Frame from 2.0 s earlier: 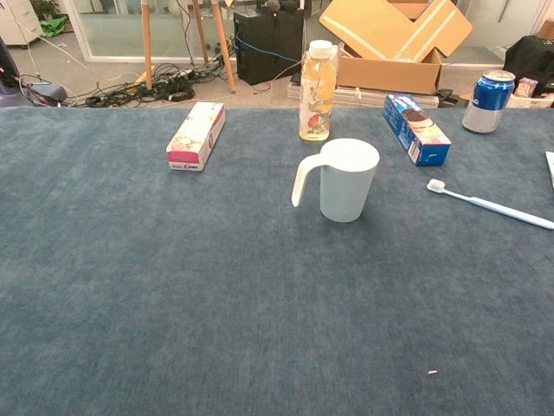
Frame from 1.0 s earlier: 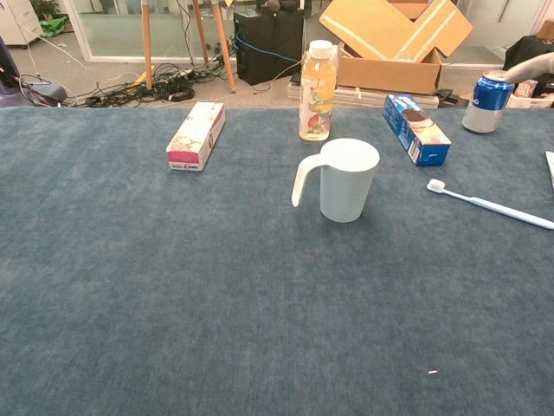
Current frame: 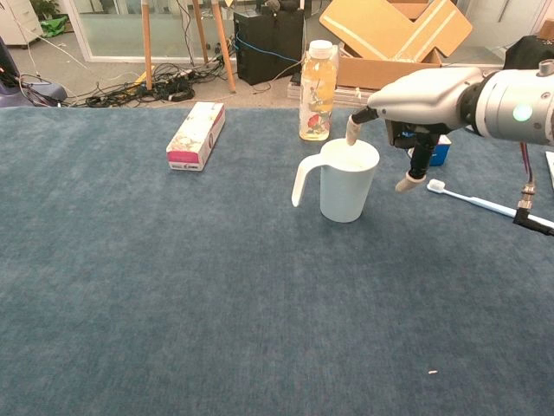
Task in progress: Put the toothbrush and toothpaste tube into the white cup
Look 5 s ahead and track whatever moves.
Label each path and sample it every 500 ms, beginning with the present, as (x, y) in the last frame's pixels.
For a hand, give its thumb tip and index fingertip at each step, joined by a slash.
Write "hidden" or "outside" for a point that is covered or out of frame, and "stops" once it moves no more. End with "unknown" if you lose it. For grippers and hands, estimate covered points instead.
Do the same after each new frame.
white cup with handle: (344, 179) (344, 179) (344, 179) (343, 180) (368, 167) (418, 176) (499, 206) (514, 235) (516, 244) stops
right robot hand: (397, 189)/(351, 144) (380, 200)/(344, 162) (369, 197)/(352, 171) (366, 190)/(362, 173) (382, 184)/(384, 168) (443, 191)/(449, 175) (527, 220)/(534, 200) (544, 247)/(550, 228) (552, 255)/(521, 228) (552, 219)/(516, 192) (552, 182)/(524, 150)

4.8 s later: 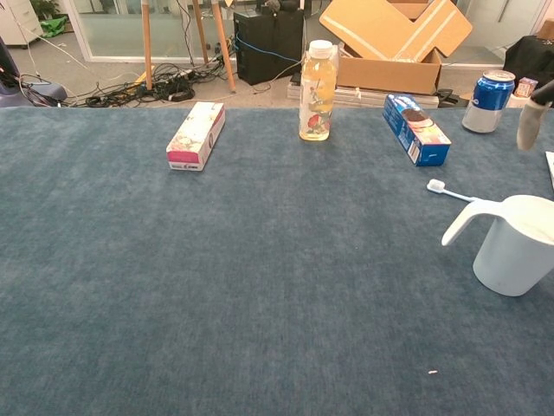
right robot hand: (552, 182)/(524, 150) outside outside outside outside (552, 221)/(534, 200) (552, 207)/(537, 176) (552, 197)/(527, 166) (530, 196)/(507, 173) (513, 206)/(496, 184) (500, 213)/(486, 192)

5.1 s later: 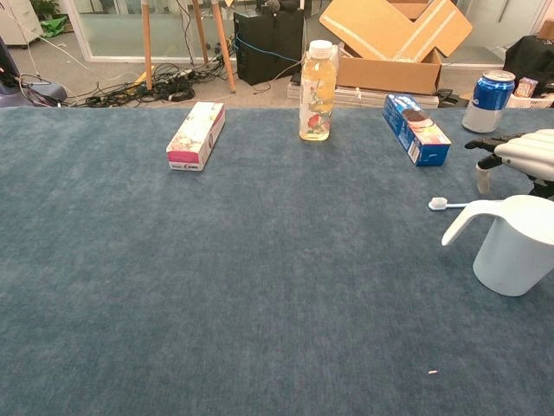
light blue toothbrush: (488, 204) (488, 204) (488, 204) (489, 205) (491, 205) (495, 188) (499, 159) (514, 114) (533, 107) (538, 147) (532, 193)
right robot hand: (497, 214)/(484, 193) (486, 215)/(474, 197) (482, 214)/(471, 198) (483, 214)/(480, 202) (486, 215)/(484, 203) (490, 197)/(490, 184) (495, 167)/(497, 155) (510, 125)/(511, 114) (528, 122)/(526, 112) (534, 162)/(526, 156) (539, 189)/(524, 176)

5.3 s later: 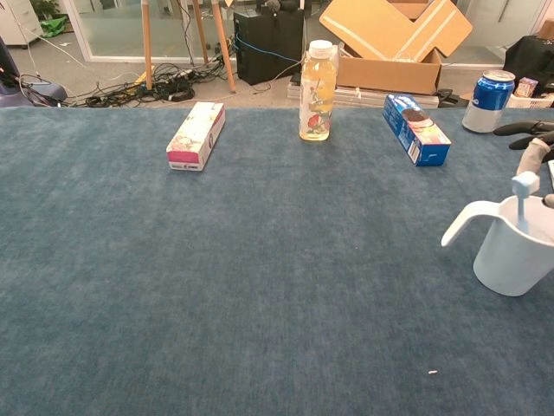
white toothpaste tube: (552, 173) (552, 173) (552, 173) (552, 173) (552, 173) (552, 173) (550, 174) (541, 176) (533, 179) stops
right robot hand: (543, 201)/(520, 178) (551, 180)/(532, 149) outside outside outside outside outside (552, 212)/(532, 188) (552, 198)/(523, 168) (552, 171)/(540, 132) (552, 168)/(542, 134)

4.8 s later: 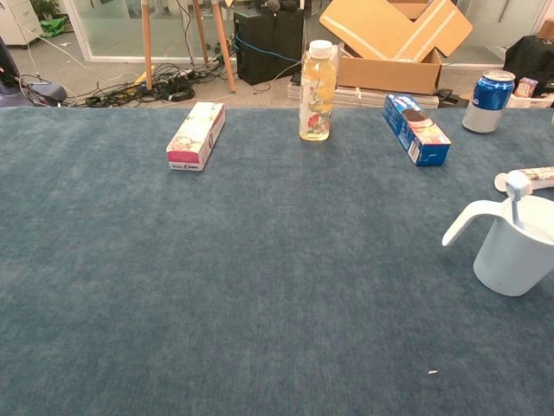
white toothpaste tube: (533, 179) (533, 179) (533, 179) (534, 179) (536, 181) (535, 179) (528, 162) (532, 144) (525, 132) (528, 97) (551, 124)
right robot hand: (552, 160)/(552, 123) (552, 177)/(536, 147) (548, 189)/(528, 163) (537, 193)/(520, 170) (534, 194)/(525, 174) (532, 192)/(526, 173) (527, 172)/(522, 153) (539, 143)/(534, 126) (543, 120)/(536, 101) (552, 81)/(552, 62) (552, 104)/(552, 85)

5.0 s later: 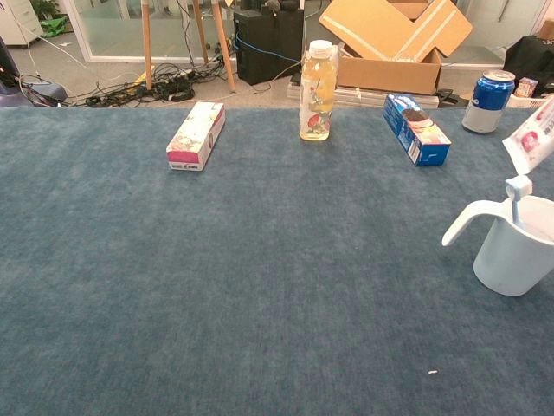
light blue toothbrush: (518, 227) (518, 227) (518, 227) (517, 226) (516, 223) (523, 230) (530, 236) (525, 234) (519, 229) stops
white toothpaste tube: (551, 124) (552, 165) (552, 185) (552, 199) (552, 214) (544, 218) (536, 214) (533, 212) stops
right robot hand: (552, 104)/(552, 85) outside outside outside (552, 201)/(552, 183) (552, 207)/(549, 189) (552, 212)/(531, 193) (550, 216)/(506, 190) (538, 213)/(498, 189) (540, 203)/(500, 176) (552, 178)/(513, 146)

